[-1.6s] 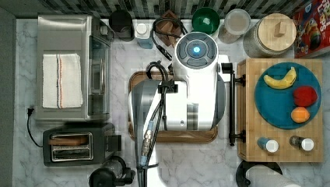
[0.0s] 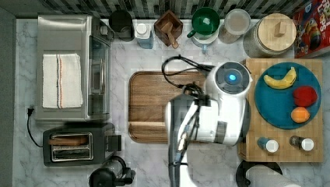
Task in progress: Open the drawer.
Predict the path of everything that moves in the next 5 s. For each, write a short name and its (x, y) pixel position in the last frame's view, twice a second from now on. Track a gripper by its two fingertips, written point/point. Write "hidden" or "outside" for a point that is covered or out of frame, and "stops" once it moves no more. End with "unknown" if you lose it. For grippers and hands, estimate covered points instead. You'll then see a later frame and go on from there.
wooden drawer with black handle: (272, 109) (272, 109) (272, 109) (272, 109) (272, 109) (272, 109) (272, 109) (270, 109) (256, 109) (239, 109) (227, 109)
bag of chips: hidden hidden hidden hidden hidden hidden hidden hidden hidden (236, 96) (224, 96)
pale rectangular stick: hidden hidden hidden hidden hidden hidden hidden hidden hidden (231, 123) (219, 123)
gripper: (228, 100)/(203, 97) (249, 105)/(225, 102) (254, 100)/(229, 97) (250, 97)/(226, 94) (245, 101)/(223, 99) (238, 111)/(217, 110) (238, 112)/(217, 110) (235, 109)/(216, 103) (221, 105)/(202, 97) (197, 102)/(177, 98) (184, 102)/(165, 100)

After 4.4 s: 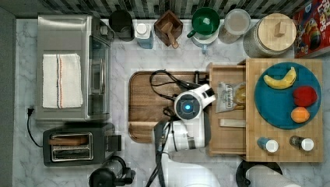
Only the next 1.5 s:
wooden drawer with black handle: (242, 109) (228, 109) (225, 109) (225, 109)
bag of chips: (239, 96) (225, 96) (222, 96) (222, 96)
pale rectangular stick: (234, 123) (220, 123) (218, 123) (218, 123)
gripper: (201, 102)/(182, 97) (186, 102)/(166, 100) stops

